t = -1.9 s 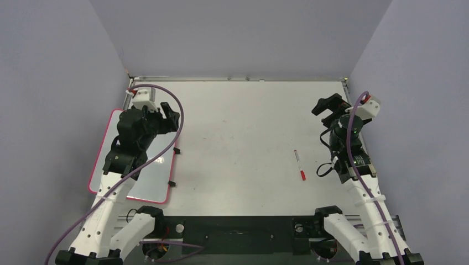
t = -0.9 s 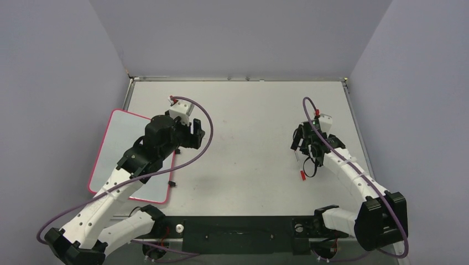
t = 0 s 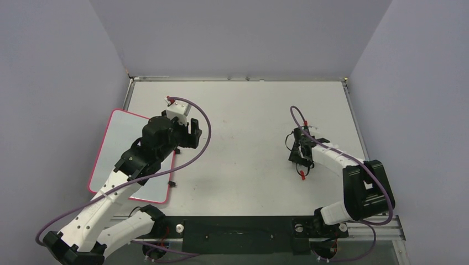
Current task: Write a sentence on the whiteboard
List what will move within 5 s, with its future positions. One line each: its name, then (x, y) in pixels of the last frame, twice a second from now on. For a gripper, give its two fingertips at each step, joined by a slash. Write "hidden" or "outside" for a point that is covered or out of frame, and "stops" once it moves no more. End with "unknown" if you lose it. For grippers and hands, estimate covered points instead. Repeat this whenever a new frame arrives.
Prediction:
white marker pen: (300, 165) (290, 158) (277, 130) (270, 123) (269, 122) (273, 119) (271, 120) (267, 128) (260, 134) stops
red marker cap: (303, 176) (287, 168) (272, 141) (263, 134) (262, 132) (264, 130) (262, 131) hidden hidden hidden hidden
robot's left gripper: (185, 125)/(201, 130) (187, 127)/(202, 132) (215, 127)/(226, 132) (248, 129)/(256, 134) (260, 130)/(265, 134) (264, 129)/(267, 131) (266, 130)/(268, 131) (261, 135)/(263, 136) (252, 140)/(252, 142) (257, 136)/(258, 138) (258, 135)/(259, 139)
robot's right gripper: (294, 161)/(302, 163) (289, 156)/(290, 156) (273, 122)/(275, 123) (270, 118)/(271, 120) (269, 118)/(270, 120) (271, 117)/(272, 119) (269, 119)/(270, 121) (256, 122)/(268, 126) (254, 129)/(258, 126) (249, 129)/(250, 127) (250, 126)/(251, 126)

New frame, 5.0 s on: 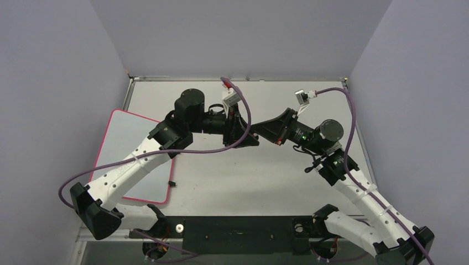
robot's left gripper: (258, 136)/(259, 141) (257, 140)/(257, 142) (252, 141)/(253, 148) (251, 142)/(252, 149) (253, 144)/(254, 148) (253, 145)/(253, 148) (249, 150)/(249, 152) (249, 150)/(250, 152) (249, 151)/(249, 154) (249, 147)/(249, 153) (248, 145)/(249, 147)
robot's right gripper: (250, 127)/(251, 126) (251, 129)/(251, 129) (253, 129)/(254, 128) (254, 128)/(255, 127) (251, 128)/(252, 128) (251, 137)/(254, 134) (252, 141)/(253, 139) (251, 137)/(252, 135) (251, 141)/(252, 139) (251, 140)/(252, 139) (251, 137)/(252, 136)

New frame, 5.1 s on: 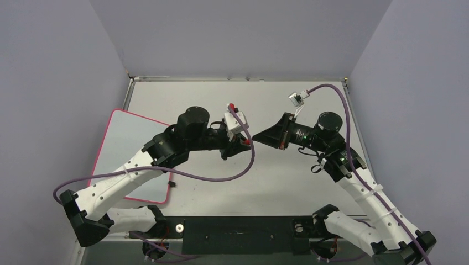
white marker pen: (262, 137) (279, 128) (295, 129) (300, 134) (300, 134) (299, 134) (291, 136) (288, 138) (289, 138) (292, 138) (296, 138)
red marker cap: (247, 142) hidden hidden hidden (231, 130) stops
red-framed whiteboard: (137, 157) (137, 157) (137, 157) (137, 157) (137, 157) (137, 157) (137, 157) (137, 157) (142, 156) (162, 154) (191, 159)
robot's left gripper: (250, 143)/(251, 146) (243, 136)/(245, 139) (235, 124)/(237, 125) (227, 130)/(232, 130) (221, 121)/(230, 122) (146, 109)/(159, 107) (90, 136)/(103, 128) (94, 148)/(106, 137) (101, 143)/(111, 133) (126, 132)/(134, 125) (170, 124)/(177, 119)
robot's right gripper: (254, 136)/(255, 136) (273, 125)/(274, 126) (290, 126)/(292, 126) (294, 131)/(296, 131) (294, 131)/(296, 132) (292, 132)/(294, 132) (280, 135)/(282, 136) (280, 136)/(282, 136) (281, 136)/(283, 137) (283, 136)/(285, 136) (287, 136)/(289, 136)

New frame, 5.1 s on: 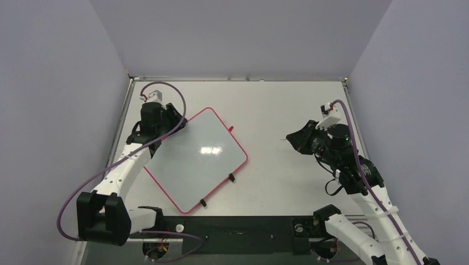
red-framed whiteboard: (195, 160) (199, 161) (200, 163) (201, 164) (209, 166) (224, 167) (241, 166) (240, 167) (235, 170) stops
robot's left gripper: (178, 124)/(186, 120) (187, 124)/(197, 124) (184, 130)/(193, 132) (187, 134)/(196, 136) (202, 137)/(203, 137) (217, 142)/(218, 143) (240, 137)/(241, 138) (238, 138)/(239, 139) (228, 141)/(231, 144) (218, 146)/(224, 151) (206, 137)/(215, 143)

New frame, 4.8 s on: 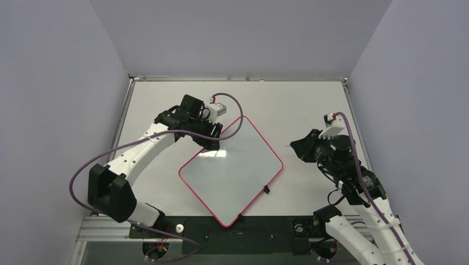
white marker pen: (300, 145) (300, 145) (299, 145) (298, 146) (298, 146) (298, 147) (297, 147) (295, 147) (291, 148) (283, 147) (261, 152)
red-framed whiteboard: (232, 171) (232, 171) (232, 171) (232, 172) (232, 172) (232, 172) (232, 172) (234, 170) (240, 165) (244, 162) (245, 161)
robot's left gripper: (211, 142)/(219, 147) (199, 134)/(210, 139) (181, 143)/(193, 145) (187, 153)/(198, 153) (183, 147)/(194, 147) (197, 159)/(207, 160) (203, 161)/(209, 162) (215, 159)/(215, 159) (225, 148)/(226, 149) stops
robot's right gripper: (292, 143)/(294, 143) (291, 143)/(294, 143) (291, 143)/(293, 144) (290, 144)/(293, 145) (290, 144)/(292, 145) (290, 145)/(292, 145) (289, 145)/(291, 145) (289, 145)/(291, 145) (285, 147)/(287, 147) (276, 144)/(277, 144) (253, 150)/(255, 148)

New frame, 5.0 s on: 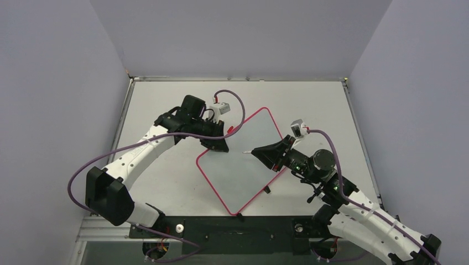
white marker pen: (259, 152) (257, 149) (254, 150) (247, 155) (238, 161) (237, 160) stops
robot's right gripper: (253, 150)/(254, 149) (249, 147)/(250, 146) (248, 147)/(249, 145) (239, 154)/(240, 152) (229, 160)/(230, 158) stops

